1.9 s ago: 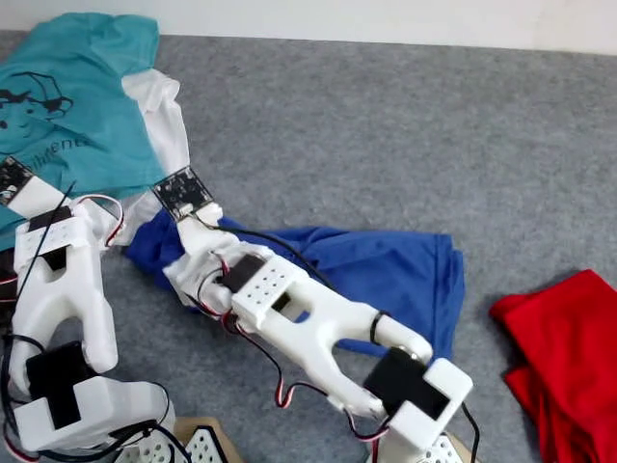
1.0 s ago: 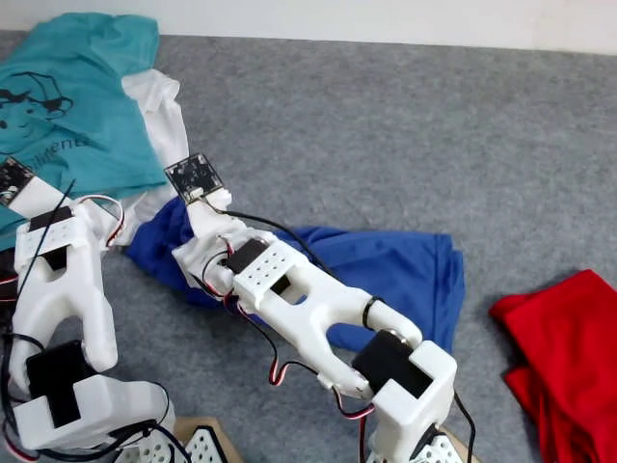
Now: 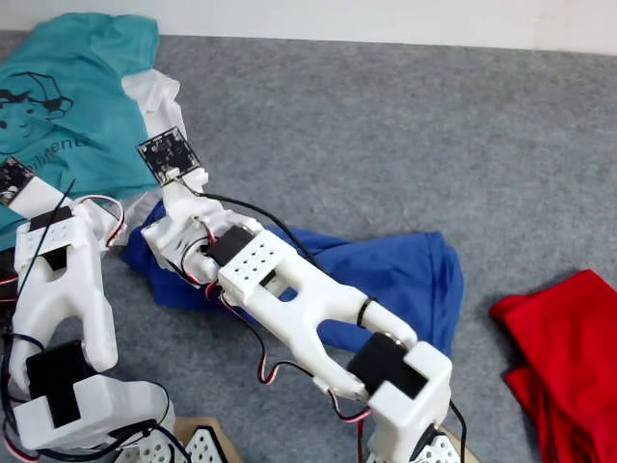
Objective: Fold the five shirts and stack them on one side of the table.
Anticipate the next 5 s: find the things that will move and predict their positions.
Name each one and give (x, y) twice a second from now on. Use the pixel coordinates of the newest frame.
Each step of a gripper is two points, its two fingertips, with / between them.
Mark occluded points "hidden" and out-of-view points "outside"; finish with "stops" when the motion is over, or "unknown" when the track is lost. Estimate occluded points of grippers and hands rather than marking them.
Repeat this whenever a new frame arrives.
left gripper: (108, 247)/(98, 253) (108, 247)/(98, 253) (108, 247)/(98, 253) (108, 247)/(98, 253) (108, 247)/(98, 253) (109, 247)/(99, 252) (111, 246)/(102, 252) (115, 245)/(105, 251) (118, 245)/(108, 251) stops
right gripper: (174, 238)/(180, 231) (207, 238)/(217, 229) (237, 255)/(249, 246) (256, 271)/(269, 262) (269, 278)/(282, 268) (300, 278)/(315, 269) (359, 268)/(378, 263) (405, 288)/(427, 287) (432, 305)/(455, 308) (438, 309)/(454, 311) (446, 309)/(457, 311)

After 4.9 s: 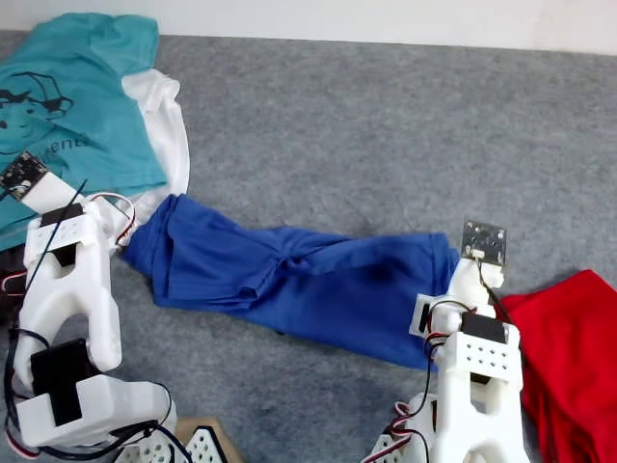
blue shirt: (301, 278) (315, 278) (328, 279) (332, 277) (293, 264) (265, 258) (256, 263) stops
left gripper: (121, 244)/(110, 250) (121, 244)/(110, 250) (121, 245)/(110, 251) (118, 245)/(107, 251) (105, 248)/(95, 253) (97, 249)/(88, 255) (105, 248)/(95, 254) (123, 247)/(112, 252) (141, 245)/(130, 251) (168, 243)/(151, 253) (182, 231)/(168, 241)
right gripper: (443, 312)/(453, 313) (461, 300)/(471, 303) (480, 289)/(490, 292) (471, 274)/(479, 277) (347, 245)/(355, 242) (247, 242)/(255, 236) (219, 270)/(228, 263) (243, 285)/(254, 275) (267, 300)/(281, 287) (278, 292)/(291, 280) (284, 287)/(297, 276)

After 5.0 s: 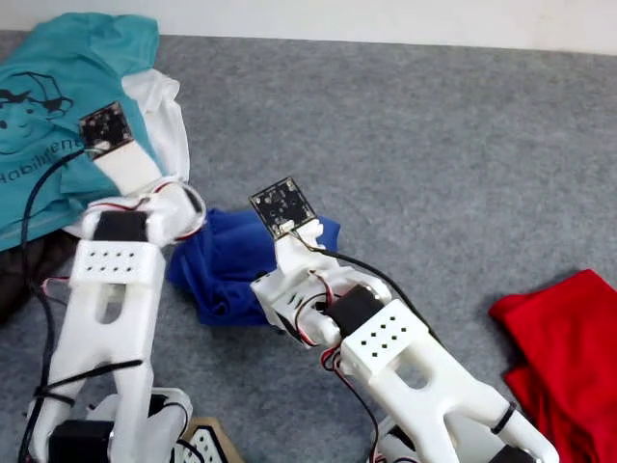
blue shirt: (255, 263) (259, 263) (262, 267) (257, 271) (252, 274) stops
left gripper: (182, 231)/(168, 241) (229, 214)/(221, 220) (224, 247)/(215, 251) (205, 242)/(196, 247) (186, 238)/(177, 243) (174, 233)/(162, 241) (192, 225)/(160, 245) (209, 218)/(158, 250) (204, 215)/(158, 245) (199, 211)/(157, 241) (185, 193)/(138, 232)

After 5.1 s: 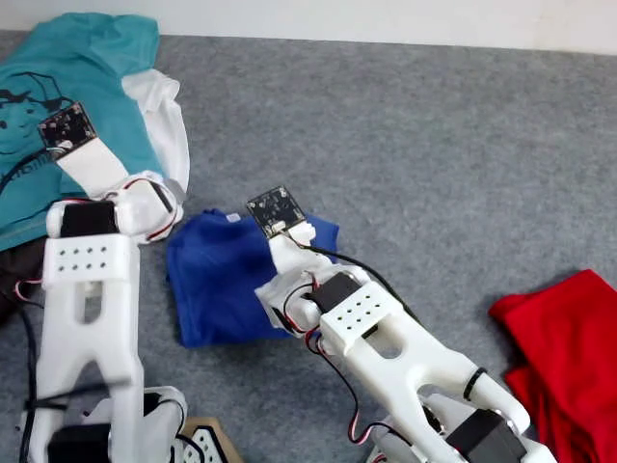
blue shirt: (251, 276) (251, 276) (251, 275) (252, 275) (253, 274) (253, 268) (253, 268) (255, 268) (255, 268) (258, 271) (278, 261)
left gripper: (182, 188)/(133, 229) (199, 224)/(165, 247) (197, 223)/(171, 240) (195, 222)/(177, 233) (193, 221)/(183, 227) (198, 208)/(184, 216) (207, 207)/(177, 221) (225, 215)/(169, 241) (213, 212)/(157, 241) stops
right gripper: (285, 292)/(297, 282) (285, 292)/(297, 282) (285, 292)/(297, 282) (285, 292)/(297, 282) (285, 292)/(297, 282) (285, 292)/(297, 282) (294, 286)/(309, 276) (317, 272)/(339, 261) (317, 272)/(342, 261) (326, 284)/(343, 275) (348, 270)/(362, 264)

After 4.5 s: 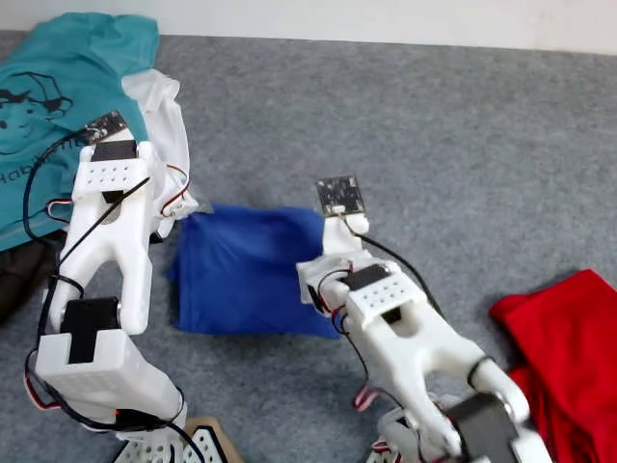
blue shirt: (258, 271) (278, 261) (298, 250) (349, 234) (490, 255) (557, 294) (564, 314) (571, 334) (578, 355) stops
left gripper: (213, 212)/(157, 241) (212, 210)/(157, 240) (211, 208)/(157, 238) (210, 206)/(157, 237) (210, 205)/(157, 237) (210, 205)/(157, 237) (210, 205)/(157, 237) (210, 205)/(157, 237) (210, 205)/(157, 237) (207, 204)/(155, 236) (196, 200)/(145, 230)
right gripper: (326, 284)/(343, 275) (348, 270)/(362, 264) (369, 256)/(381, 252) (417, 239)/(427, 239) (528, 271)/(537, 276) (594, 332)/(601, 340) (599, 365)/(604, 374) (605, 398)/(608, 409) (609, 423)/(611, 439) (595, 384)/(602, 400) (536, 301)/(551, 311)

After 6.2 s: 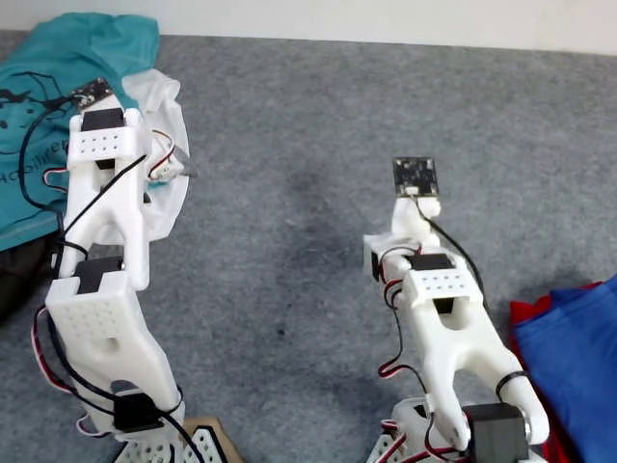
teal printed shirt: (73, 125) (73, 125) (76, 128) (80, 131) (84, 135) stops
white shirt: (141, 162) (141, 162) (147, 163) (157, 164) (167, 165) stops
left gripper: (197, 175)/(146, 201) (171, 174)/(144, 189) (170, 173)/(155, 183) (186, 171)/(173, 180) (201, 170)/(191, 177) (203, 172)/(193, 179) (201, 176)/(190, 183) (200, 179)/(188, 186) (196, 177)/(184, 184) (192, 174)/(180, 181) (189, 172)/(177, 178)
right gripper: (392, 259)/(409, 256) (390, 261)/(406, 257) (387, 263)/(404, 259) (385, 266)/(402, 261) (383, 269)/(400, 264) (383, 269)/(399, 264) stops

